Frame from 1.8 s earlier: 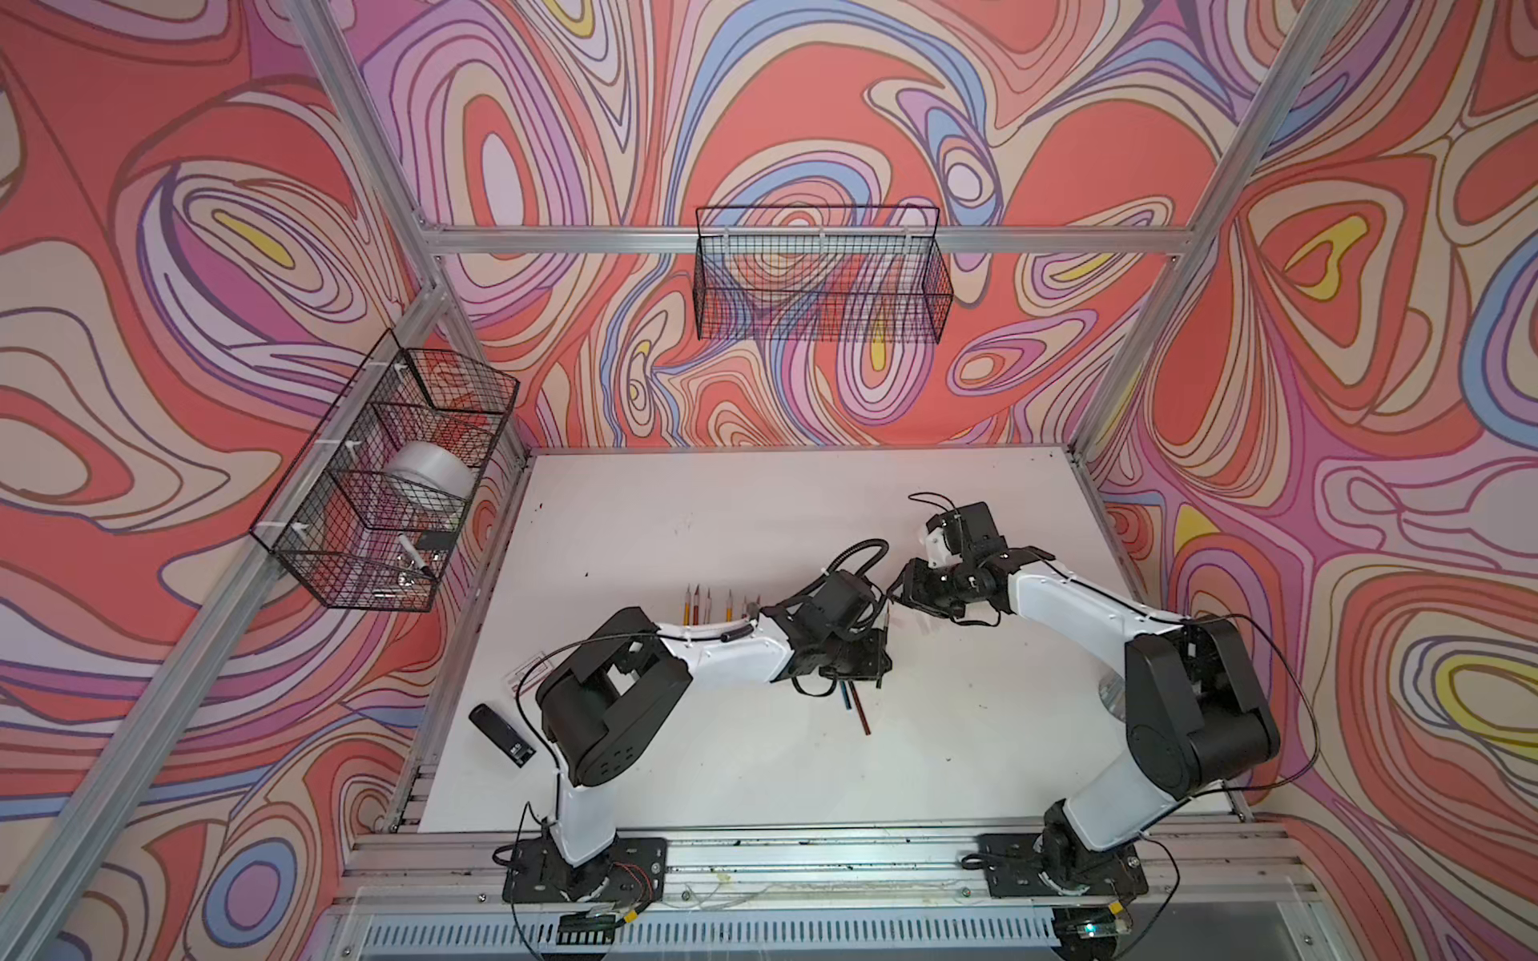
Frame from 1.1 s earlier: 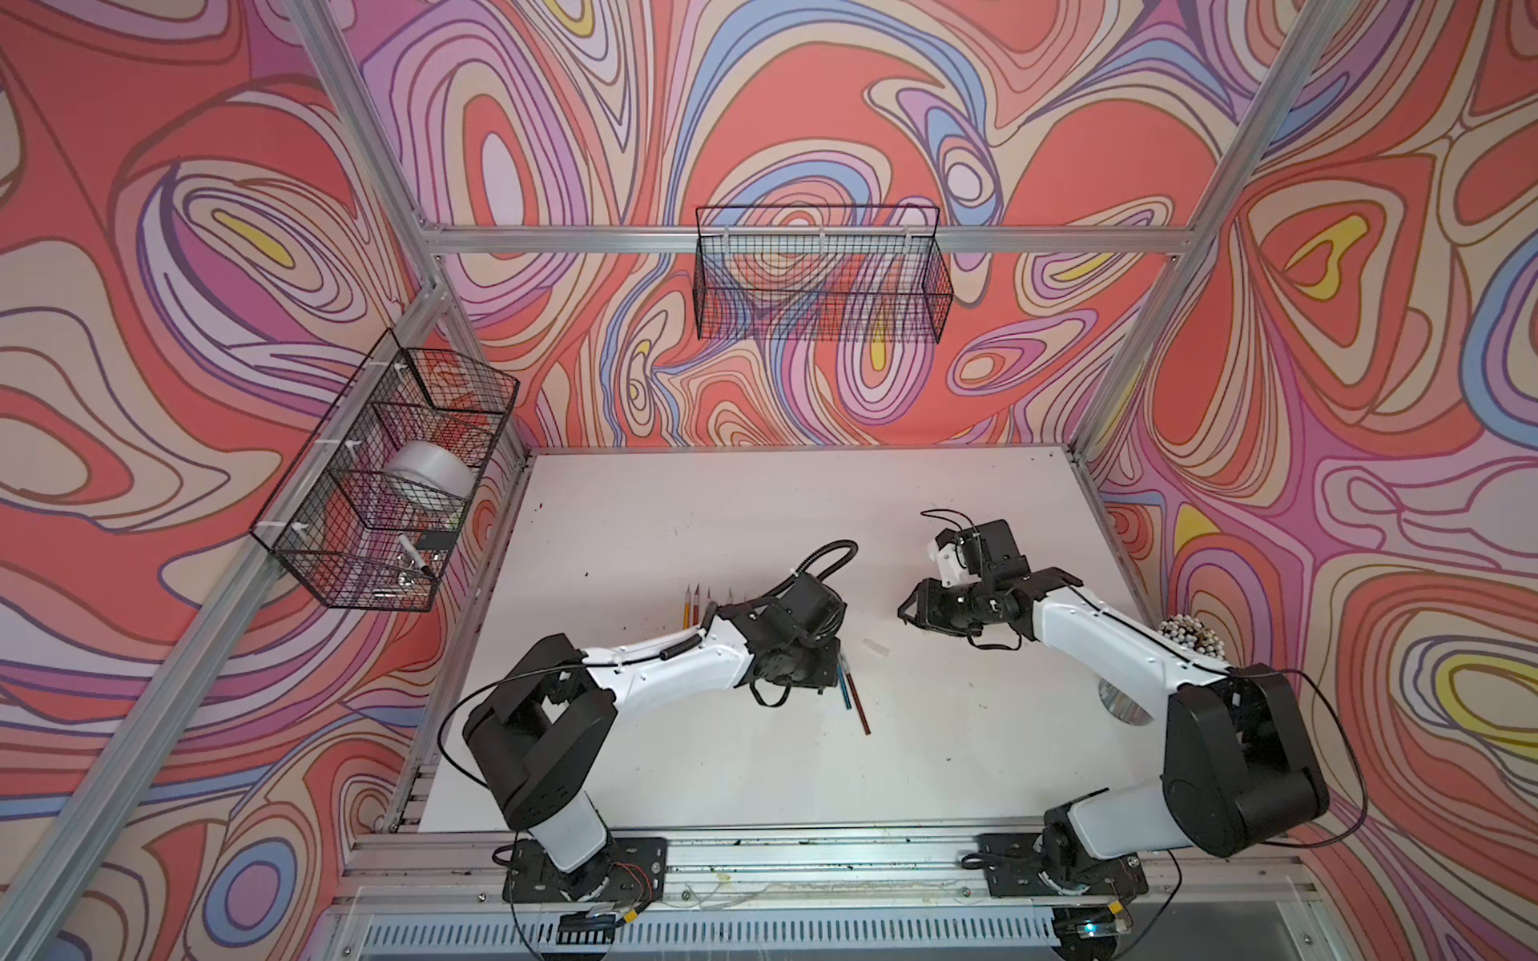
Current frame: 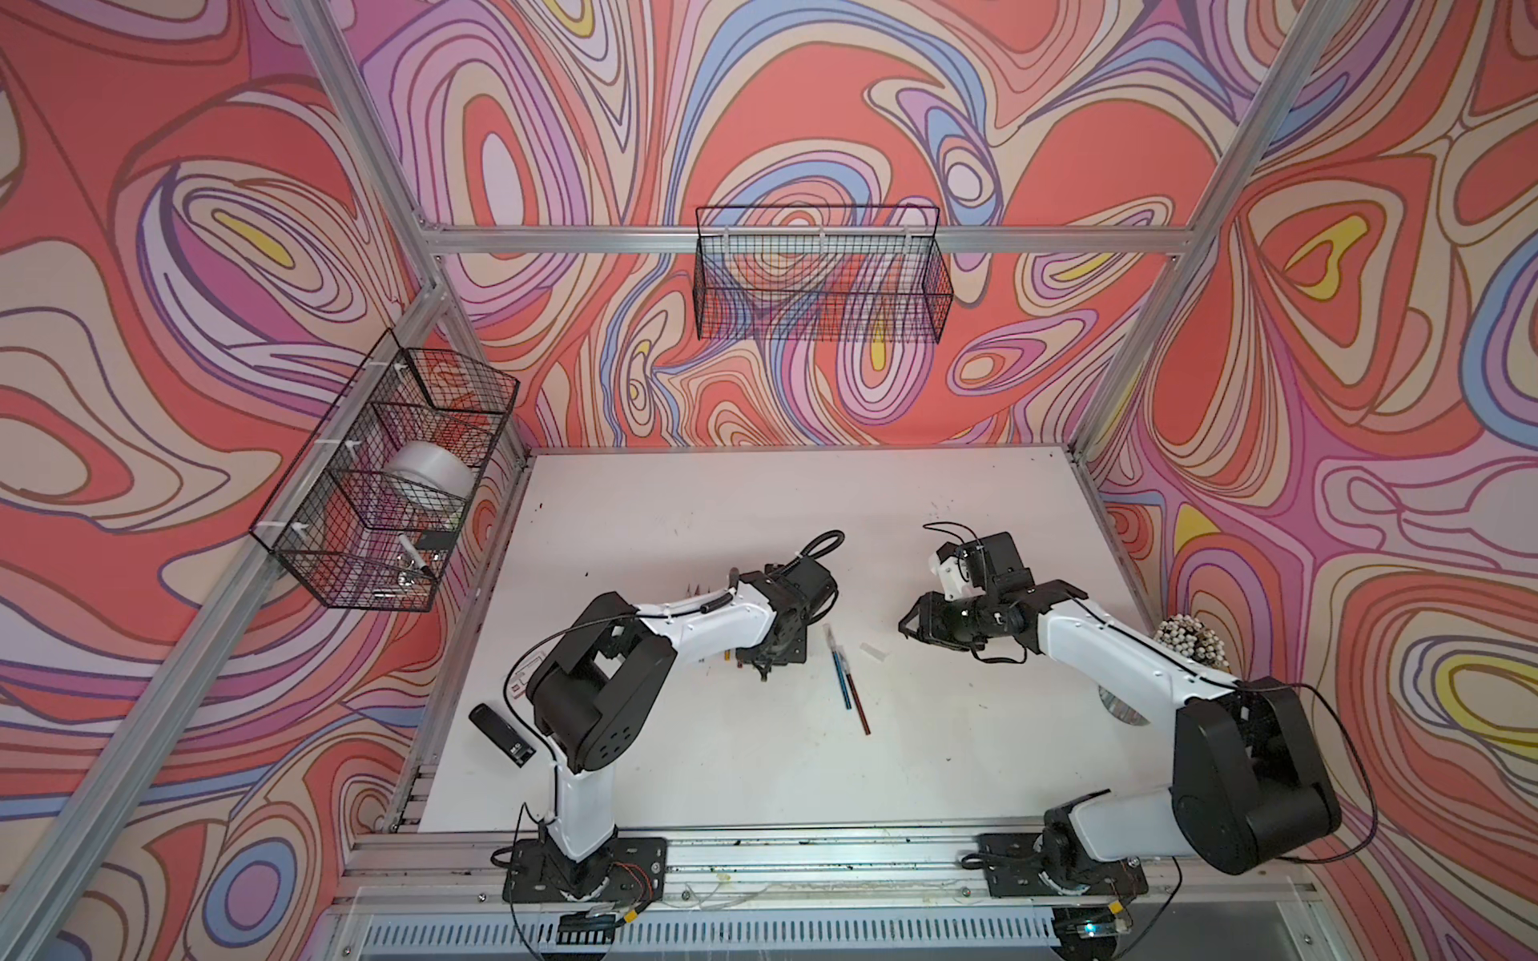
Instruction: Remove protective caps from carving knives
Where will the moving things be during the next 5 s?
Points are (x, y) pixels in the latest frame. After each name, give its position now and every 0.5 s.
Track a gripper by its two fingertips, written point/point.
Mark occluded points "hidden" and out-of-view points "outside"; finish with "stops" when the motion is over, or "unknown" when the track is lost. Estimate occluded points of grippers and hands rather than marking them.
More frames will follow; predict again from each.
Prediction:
robot's left gripper: (770, 651)/(772, 651) (767, 646)/(773, 646) (765, 648)/(771, 648) (773, 653)/(779, 653) (805, 688)/(815, 687) (817, 685)/(828, 684) (828, 684)/(839, 684) (833, 693)/(845, 693) (837, 694)/(851, 693) (832, 692)/(843, 692) (815, 689)/(822, 690)

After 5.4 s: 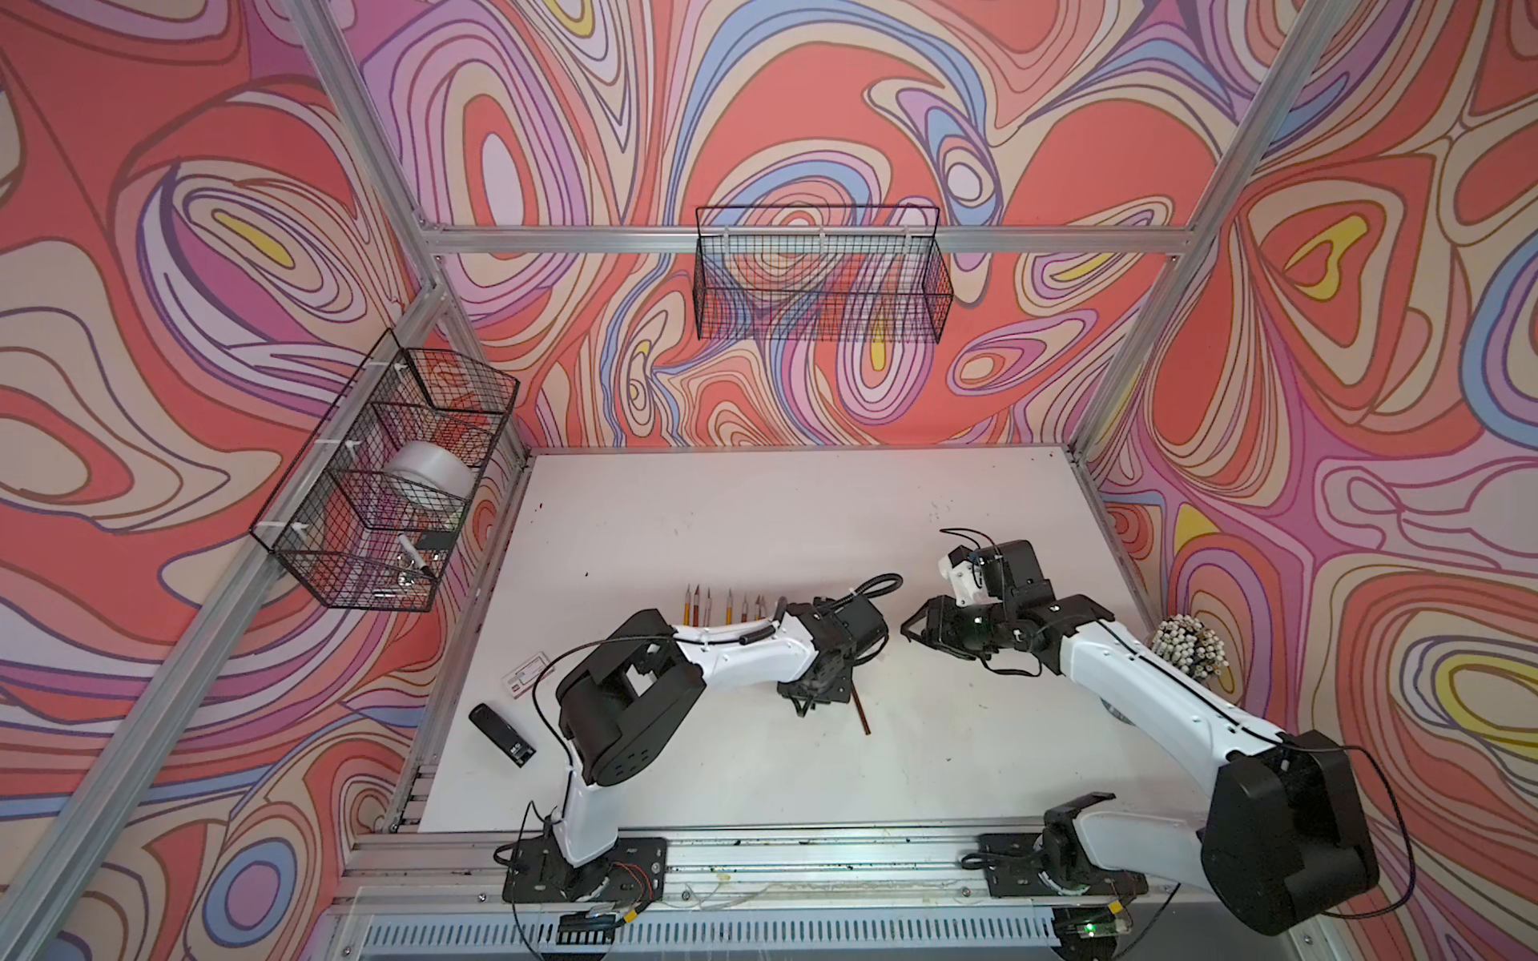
robot's left gripper: (816, 689)/(817, 689) (823, 700)/(824, 700) (839, 697)/(841, 697) (849, 699)/(850, 699) (855, 697)/(856, 697) (854, 696)/(858, 696) (851, 696)/(862, 698) (859, 697)/(860, 697) (855, 697)/(857, 697) (845, 715)/(846, 715) (840, 700)/(841, 700)
robot's right gripper: (903, 629)/(922, 637) (886, 612)/(900, 622) (857, 624)/(871, 632) (858, 619)/(869, 626) (857, 622)/(865, 627) (859, 623)/(863, 625) (859, 618)/(862, 620) (861, 614)/(864, 616) (864, 613)/(867, 615) (887, 584)/(890, 587) (899, 605)/(903, 606)

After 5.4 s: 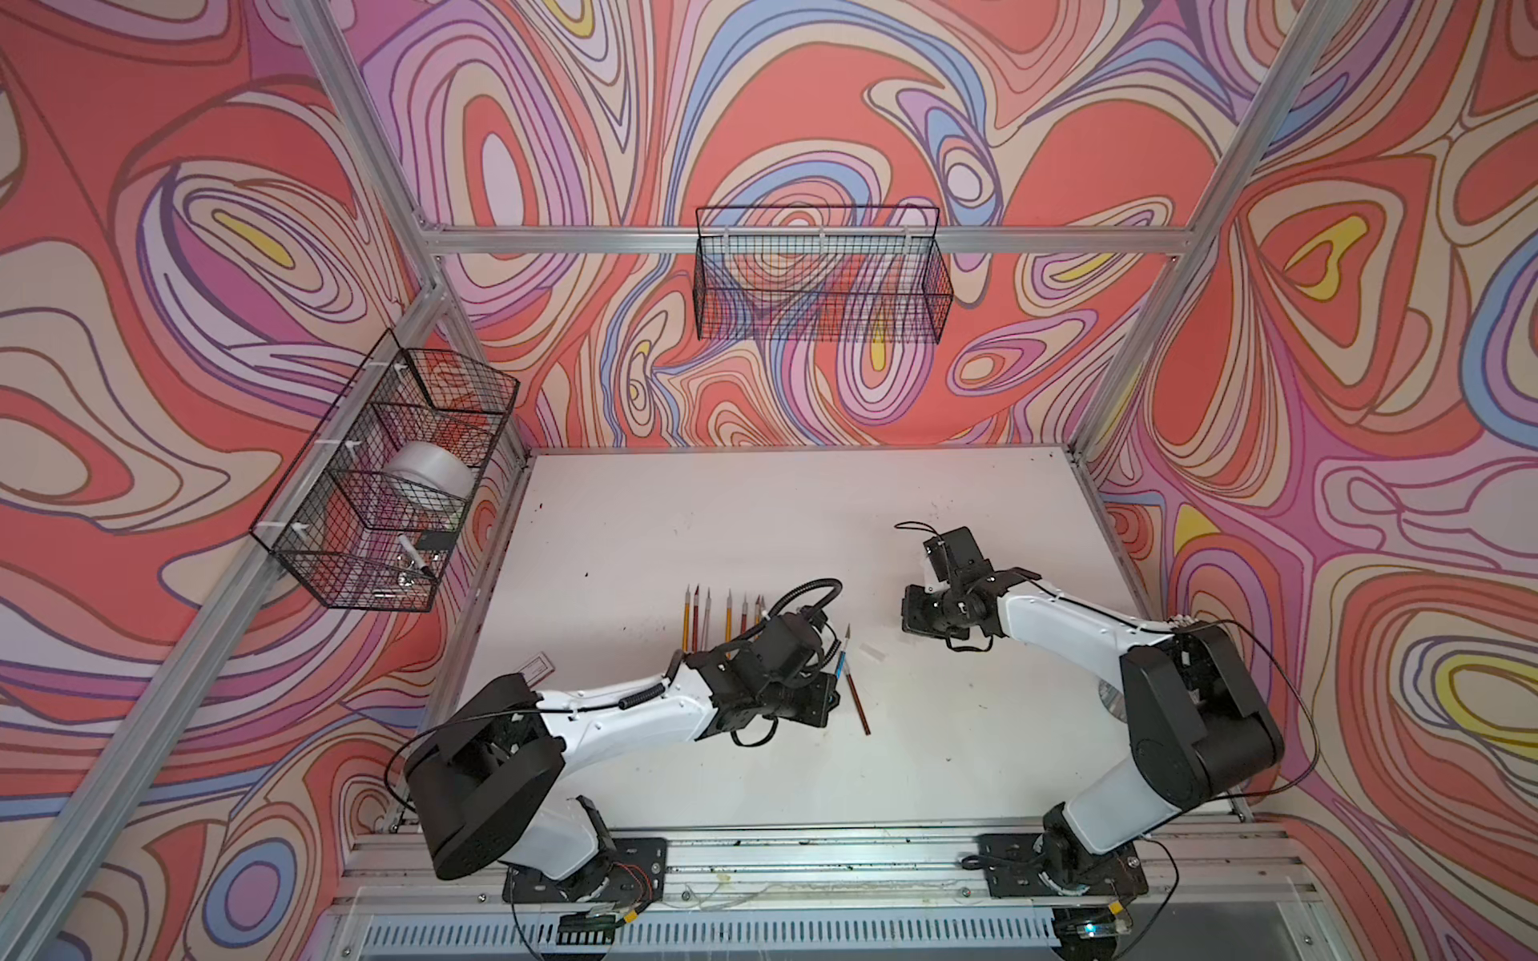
blue carving knife: (839, 665) (840, 665) (843, 665) (870, 670) (888, 665) (893, 661) (889, 663) hidden hidden hidden hidden
robot's left gripper: (835, 700)/(837, 700) (834, 701)/(836, 701) (840, 702)/(841, 702) (867, 706)/(868, 706) (883, 702)/(885, 702) (891, 695)/(892, 695) (886, 696)/(887, 697) (880, 688)/(881, 688) (870, 691)/(871, 691) (822, 684)/(824, 684) (802, 675)/(803, 675)

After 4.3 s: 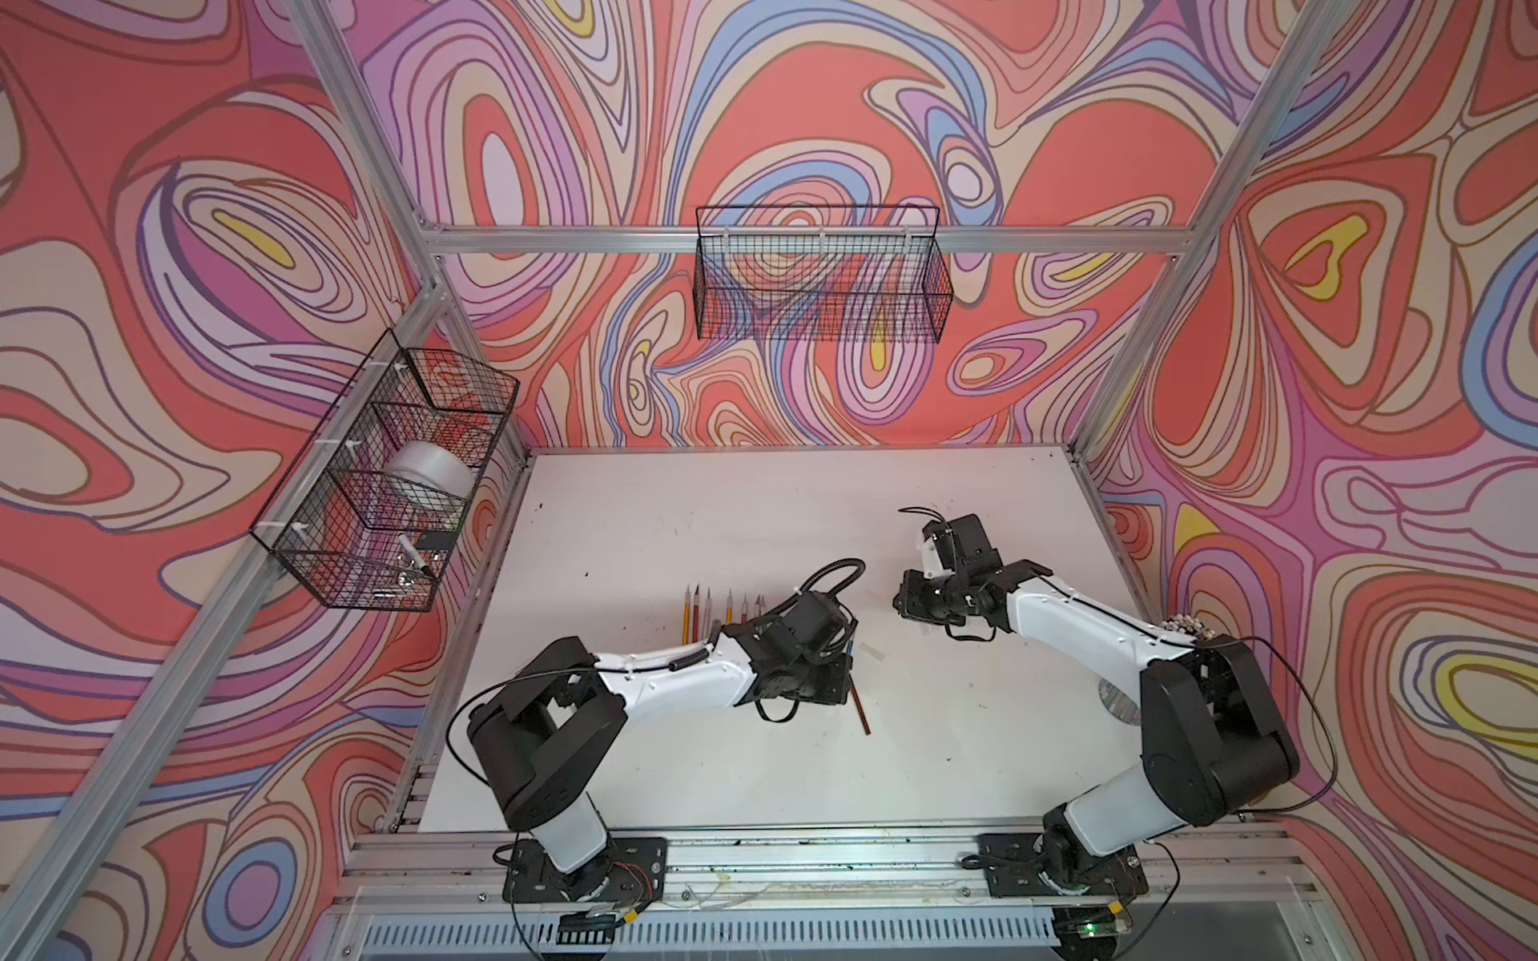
robot's left gripper: (845, 687)/(847, 687) (802, 684)/(804, 684) (797, 663)/(799, 663) (782, 665)/(784, 664) (778, 662)/(784, 662) (777, 660)/(784, 659) (769, 675)/(778, 674) (777, 698)/(784, 697) (777, 691)/(784, 691) stops
robot's right gripper: (894, 603)/(903, 605) (893, 615)/(903, 617) (894, 624)/(905, 627) (886, 629)/(900, 632) (885, 631)/(900, 634) (879, 640)/(894, 642) (872, 663)/(886, 664) (860, 673)/(872, 674) (859, 690)/(870, 691) (848, 684)/(858, 684) (848, 685)/(858, 685)

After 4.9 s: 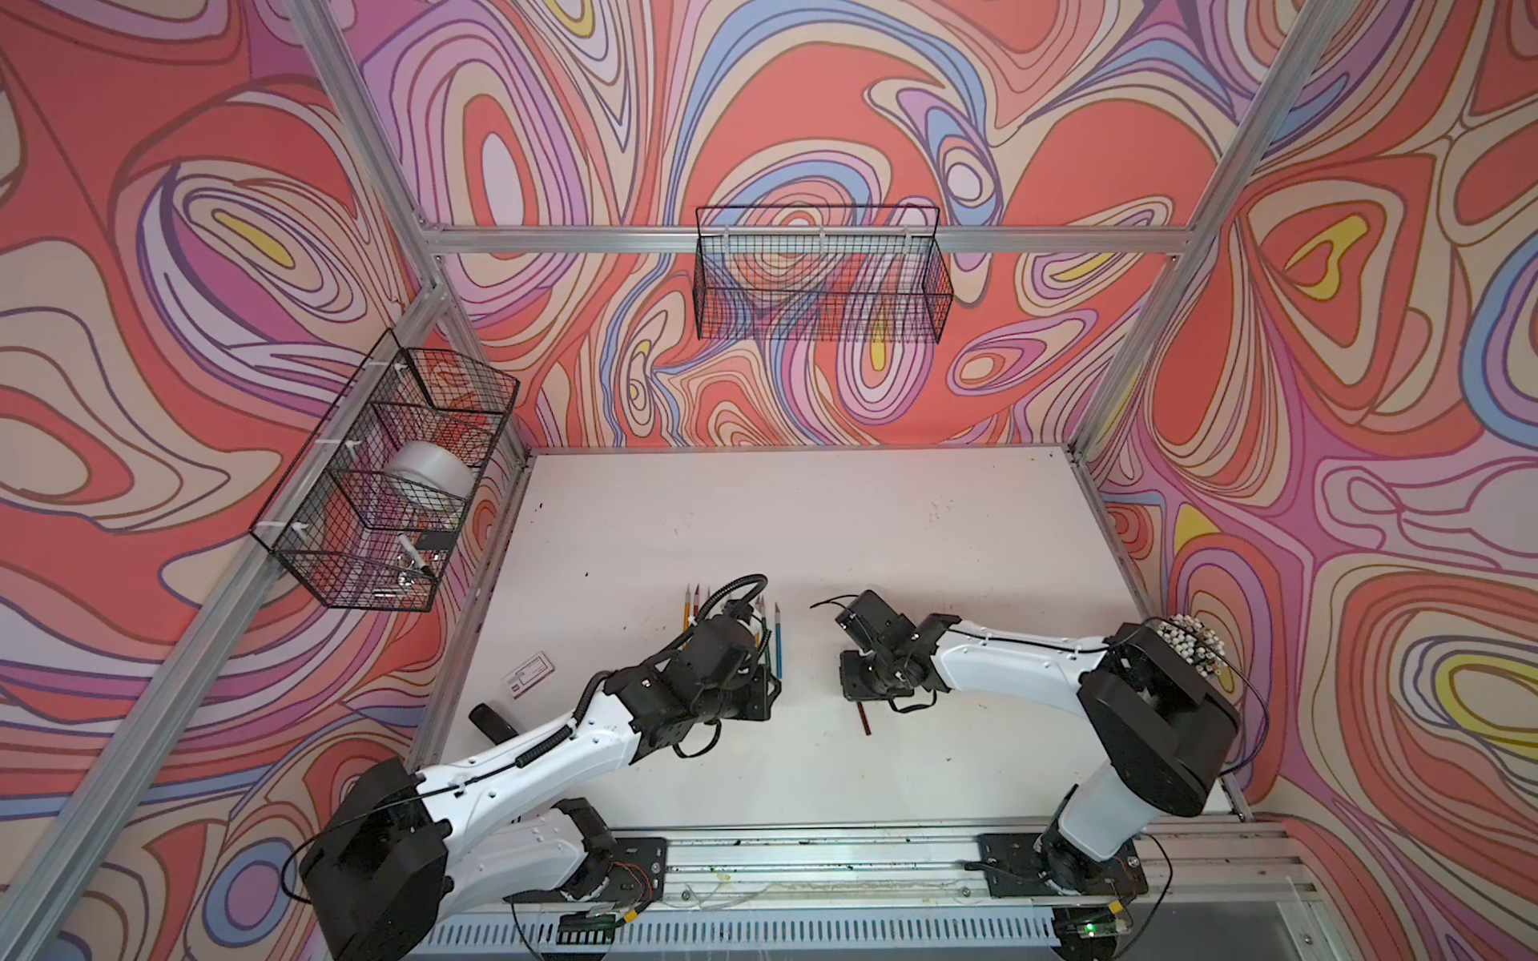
red carving knife: (856, 694) (859, 698) (855, 691) (871, 676) (879, 663) (869, 658) (864, 658) (863, 658) (858, 658) stops
robot's left gripper: (770, 687)/(779, 687) (772, 686)/(782, 687) (792, 696)/(801, 696) (815, 708)/(823, 708) (841, 694)/(849, 694) (857, 694)/(865, 693) (866, 688)/(874, 685) (872, 685)/(874, 685) (870, 688)/(872, 688) (851, 694)/(853, 694) (842, 699)/(845, 699)
robot's right gripper: (849, 686)/(858, 685) (851, 684)/(856, 683) (848, 677)/(852, 677) (875, 656)/(879, 657) (875, 637)/(878, 639) (865, 633)/(868, 634) (860, 634)/(863, 635) (859, 635)/(862, 636) (858, 636)/(870, 641) (866, 627)/(883, 633) (871, 618)/(886, 623)

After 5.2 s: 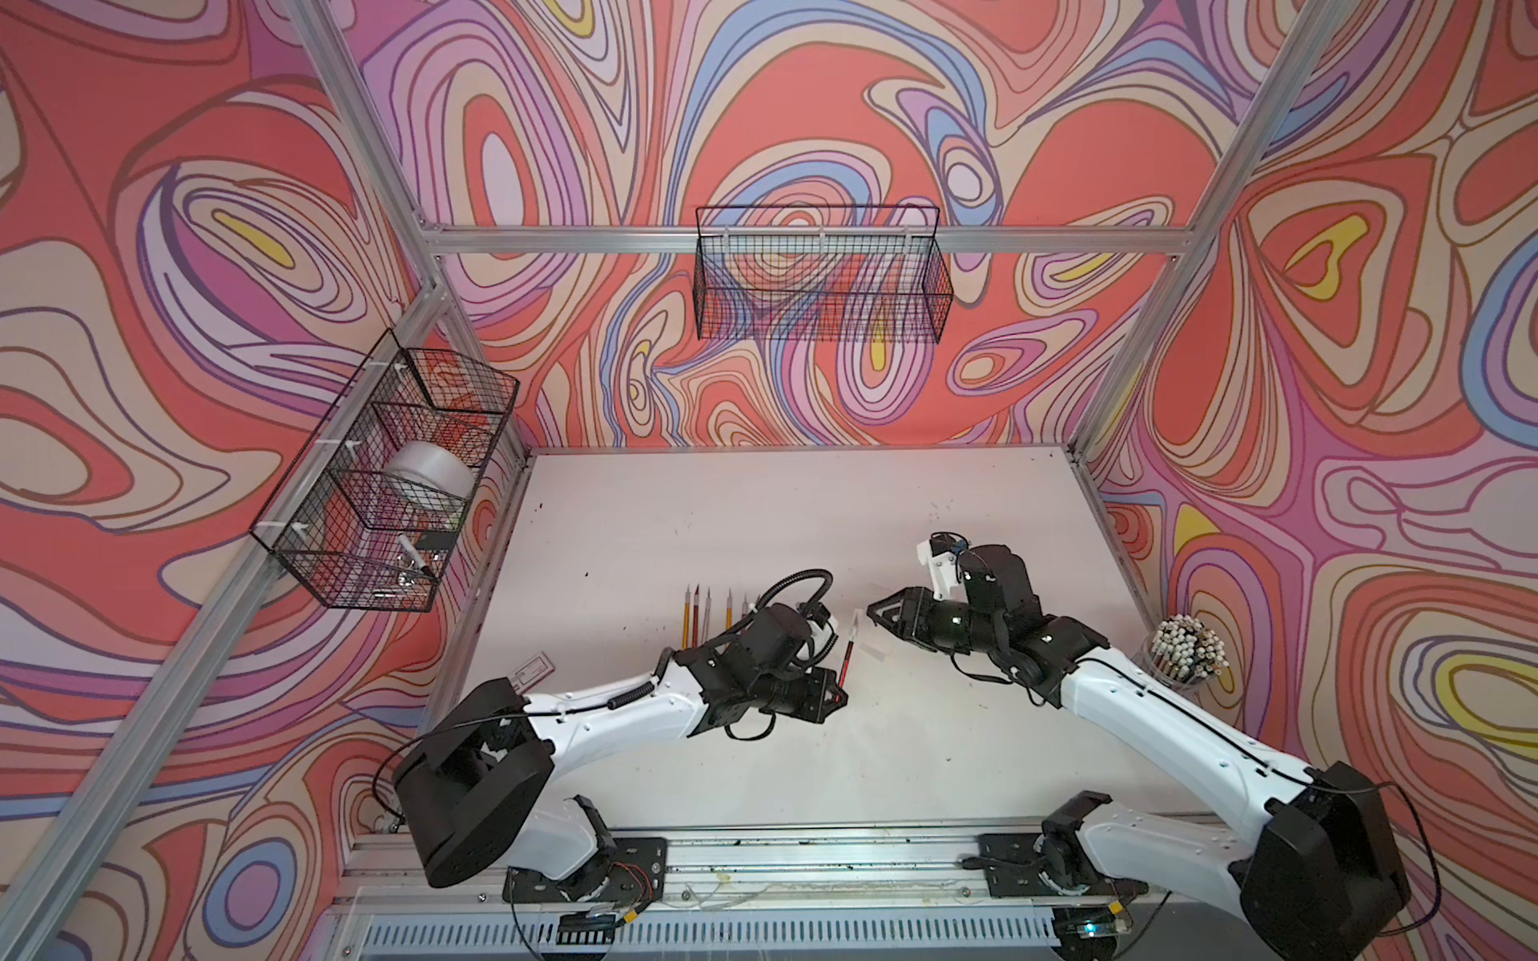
robot's right gripper: (869, 610)/(883, 616) (860, 604)/(873, 611) (860, 609)/(868, 614) (862, 612)/(866, 614) (865, 610)/(868, 612) (872, 601)/(875, 603) (883, 597)/(885, 599) (894, 591)/(896, 594) (919, 556)/(922, 559) (929, 592)/(932, 593) (934, 623)/(938, 624)

